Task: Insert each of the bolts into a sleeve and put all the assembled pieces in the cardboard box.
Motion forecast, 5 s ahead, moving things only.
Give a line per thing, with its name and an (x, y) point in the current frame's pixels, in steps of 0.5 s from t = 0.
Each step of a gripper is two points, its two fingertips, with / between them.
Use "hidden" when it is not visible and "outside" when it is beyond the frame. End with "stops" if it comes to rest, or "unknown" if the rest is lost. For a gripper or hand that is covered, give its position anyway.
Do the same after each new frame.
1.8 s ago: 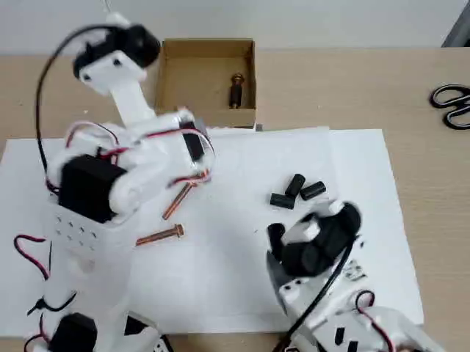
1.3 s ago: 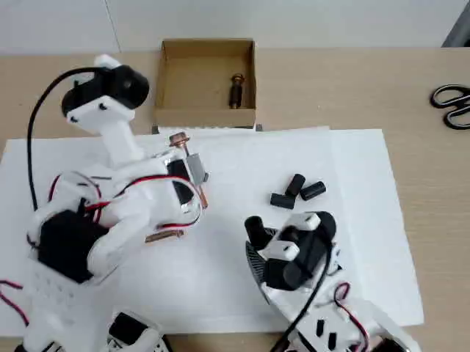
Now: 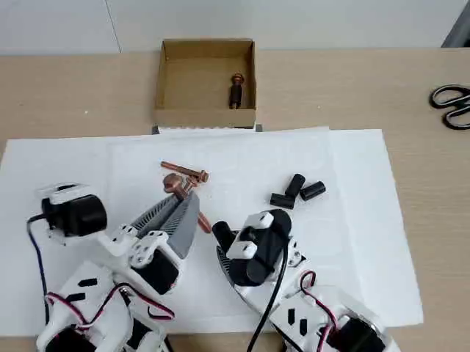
copper bolt: (189, 205) (196, 208) (196, 209) (197, 209) (195, 207) (187, 203) (188, 203) (189, 202) (195, 205) (203, 210) (206, 215)
black sleeve: (225, 236) (219, 239) (216, 242) (216, 241) (217, 239) (218, 235) (218, 235) (217, 234) (218, 231) (219, 226) (221, 226)
left gripper: (178, 194)/(192, 191) (184, 195)/(198, 192) (185, 196)/(199, 193) (186, 196)/(200, 194) (183, 195)/(199, 193) (174, 191)/(190, 188) (175, 191)/(191, 188) (177, 191)/(193, 188) (182, 194)/(198, 191) (189, 197)/(206, 194) (193, 207)/(209, 204)
right gripper: (218, 246)/(236, 232) (210, 248)/(230, 232) (208, 250)/(227, 235) (208, 250)/(227, 234) (209, 249)/(228, 233) (211, 246)/(229, 230) (211, 245)/(229, 229) (211, 244)/(229, 228) (211, 240)/(228, 225) (211, 235)/(227, 220) (212, 235)/(229, 219)

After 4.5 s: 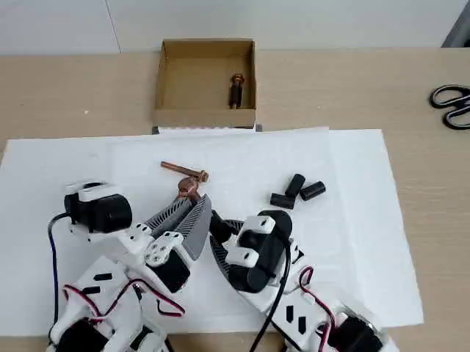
copper bolt: (203, 210) (206, 215) (215, 222) (219, 224) (223, 225) (240, 216) (271, 193) (274, 157) (252, 95) hidden hidden
black sleeve: (219, 226) (221, 226) (222, 228) (224, 227) (225, 226) (240, 215) (270, 192) (283, 181) hidden hidden hidden
left gripper: (189, 197)/(206, 194) (193, 207)/(209, 204) (201, 212)/(216, 209) (194, 206)/(218, 208) (187, 200)/(219, 206) (167, 197)/(192, 202) (146, 204)/(154, 203) (151, 213)/(159, 213) stops
right gripper: (211, 235)/(227, 220) (212, 235)/(229, 219) (215, 236)/(231, 219) (215, 234)/(232, 217) (216, 231)/(233, 215) (230, 221)/(249, 207) (260, 199)/(281, 189) (263, 160)/(283, 153) (238, 96)/(255, 90) (219, 75)/(234, 70) (209, 71)/(229, 66)

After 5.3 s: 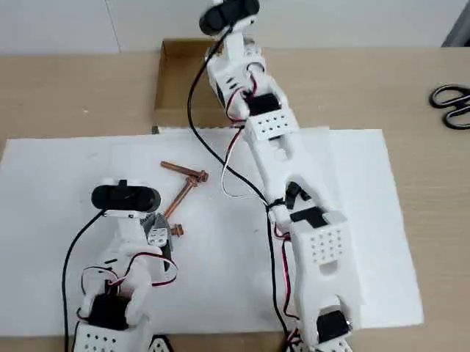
left gripper: (153, 213)/(161, 213) (153, 213)/(161, 213) (153, 213)/(161, 213) (153, 213)/(161, 213) (153, 213)/(161, 213) (153, 213)/(161, 213) (153, 213)/(161, 213) (153, 213)/(161, 213) (156, 213)/(164, 213) (163, 212)/(171, 212) (169, 209)/(177, 209)
right gripper: (209, 65)/(236, 59) (222, 93)/(246, 88) (234, 121)/(257, 116) (250, 170)/(272, 165) (263, 192)/(277, 178) (271, 201)/(280, 182) (279, 207)/(285, 188) (282, 208)/(286, 192) (286, 203)/(290, 190) (299, 193)/(302, 179) (311, 188)/(315, 174)

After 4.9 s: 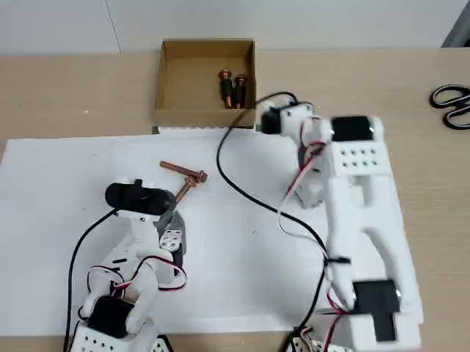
copper bolt: (181, 198) (181, 198) (181, 198) (181, 198) (181, 198) (180, 197) (179, 195) (181, 188) (182, 188) (196, 189) (205, 183)
left gripper: (168, 211)/(176, 211) (172, 199)/(181, 201) (175, 188)/(187, 191) (178, 176)/(192, 181) (176, 181)/(192, 187) (175, 183)/(192, 190) (177, 184)/(190, 188) (181, 176)/(191, 180) (182, 173)/(192, 176) (192, 172)/(203, 173) (195, 165)/(207, 162)
right gripper: (308, 184)/(312, 171) (319, 202)/(324, 189) (329, 219)/(336, 207) (340, 237)/(348, 224) (340, 237)/(348, 224) (340, 237)/(348, 224) (340, 237)/(348, 224) (342, 232)/(351, 220) (345, 227)/(358, 218) (331, 233)/(348, 228) (304, 221)/(323, 216)

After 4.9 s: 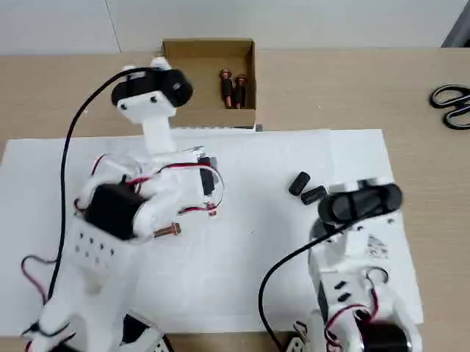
copper bolt: (205, 183) (207, 180) (209, 198) (211, 210) (213, 216) (221, 221) (226, 225) (230, 233) (232, 238) (234, 240) hidden
black sleeve: hidden (262, 218) (247, 231) (235, 245) (233, 253) (235, 254) (236, 253) (238, 251) (236, 247) (233, 240) (235, 240)
left gripper: (195, 164)/(206, 162) (195, 166)/(209, 161) (195, 185)/(209, 179) (198, 195)/(212, 190) (199, 200)/(214, 195) (208, 204)/(223, 200) (213, 208)/(229, 205) (217, 215)/(232, 213) (218, 221)/(234, 218) (217, 222)/(245, 233) (206, 210)/(243, 223)
right gripper: (316, 221)/(336, 216) (252, 224)/(271, 215) (237, 238)/(256, 228) (226, 251)/(244, 241) (225, 257)/(243, 247) (226, 258)/(244, 248) (227, 256)/(245, 246) (228, 256)/(246, 245) (227, 253)/(245, 241) (226, 248)/(243, 236) (226, 247)/(244, 235)

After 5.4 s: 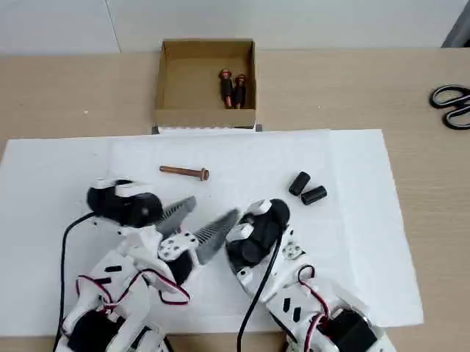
copper bolt: hidden hidden (264, 188) (248, 156) (228, 115) (209, 75) hidden hidden hidden hidden (221, 96)
black sleeve: (236, 241) (248, 217) (260, 192) (247, 155) (227, 114) (208, 73) hidden hidden hidden hidden (221, 97)
left gripper: (194, 197)/(237, 210) (182, 196)/(209, 202) (171, 194)/(181, 195) (167, 193)/(175, 194) stops
right gripper: (226, 247)/(245, 235) (238, 221)/(257, 211) (250, 195)/(269, 187) (237, 157)/(255, 151) (219, 117)/(235, 111) (201, 76)/(215, 72) (202, 84)/(221, 79) (204, 91)/(226, 87) (220, 100)/(241, 96) (238, 110)/(260, 106) (257, 119)/(278, 115)

